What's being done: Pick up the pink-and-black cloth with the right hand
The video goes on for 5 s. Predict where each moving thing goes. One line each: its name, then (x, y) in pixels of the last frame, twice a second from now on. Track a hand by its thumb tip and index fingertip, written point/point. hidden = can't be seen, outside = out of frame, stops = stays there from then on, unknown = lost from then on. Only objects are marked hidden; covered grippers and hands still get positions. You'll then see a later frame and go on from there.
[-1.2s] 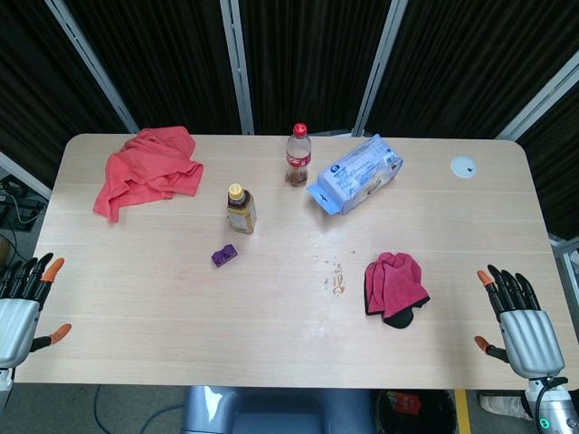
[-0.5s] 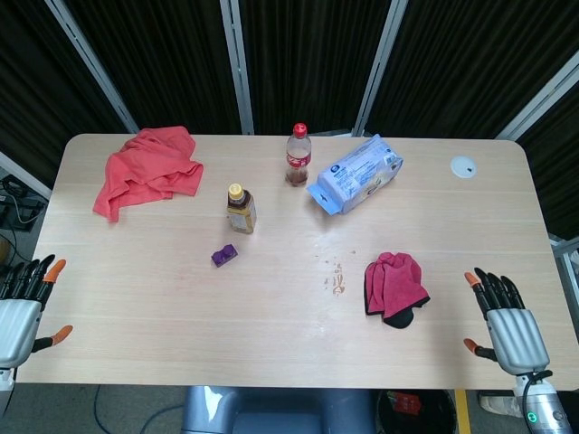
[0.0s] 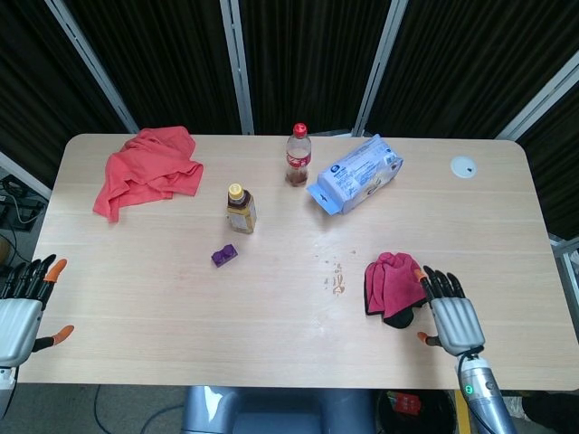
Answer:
pink-and-black cloth: (394, 288) (394, 288) (394, 287) (388, 278) (377, 284) (349, 297) (318, 312) (364, 279) (411, 251) stops
right hand: (419, 334)/(416, 270) (404, 327)/(401, 268) (386, 321)/(384, 263) (386, 296)/(385, 248) (374, 275)/(374, 266) (340, 289)/(338, 280) (311, 306)/(310, 297) (371, 266)/(372, 257) (420, 236)/(423, 228) (424, 245)/(429, 216) (425, 264)/(434, 206)

